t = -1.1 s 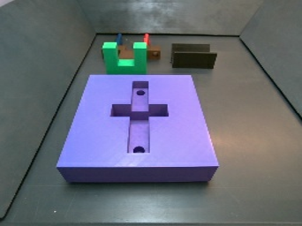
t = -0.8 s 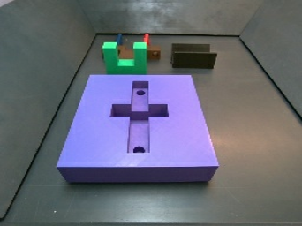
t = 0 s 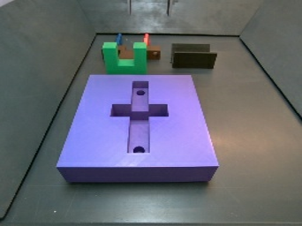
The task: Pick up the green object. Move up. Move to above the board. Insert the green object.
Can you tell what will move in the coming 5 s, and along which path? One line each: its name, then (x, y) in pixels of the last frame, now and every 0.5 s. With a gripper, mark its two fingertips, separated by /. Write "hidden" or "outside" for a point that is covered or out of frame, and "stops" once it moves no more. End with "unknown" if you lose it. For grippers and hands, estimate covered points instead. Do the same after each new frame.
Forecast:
green U-shaped block: (126, 63) (126, 63) (126, 63) (126, 63) (126, 63) (130, 61) (129, 59) (129, 52) (130, 42) (130, 16) hidden
gripper: (167, 14)/(131, 13) (167, 31)/(130, 31) (163, 47)/(128, 45) (159, 56)/(126, 54) (158, 60)/(125, 59) (151, 60)/(136, 59) (152, 58)/(137, 57) (153, 56)/(138, 56) (154, 39)/(139, 39) outside outside

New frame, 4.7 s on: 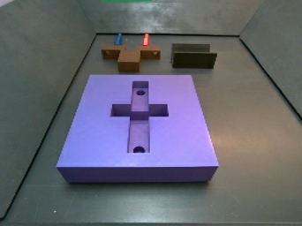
green U-shaped block: (127, 0) hidden hidden (115, 11) (128, 40) (133, 61) (135, 78) (135, 87) (139, 88) (140, 89) (139, 93)
gripper: outside outside outside outside (169, 28)/(140, 30) (175, 56)/(149, 56) (170, 73)/(146, 74) (169, 83)/(146, 83) (171, 84)/(148, 84) (175, 83)/(152, 83) (170, 85)/(148, 85)

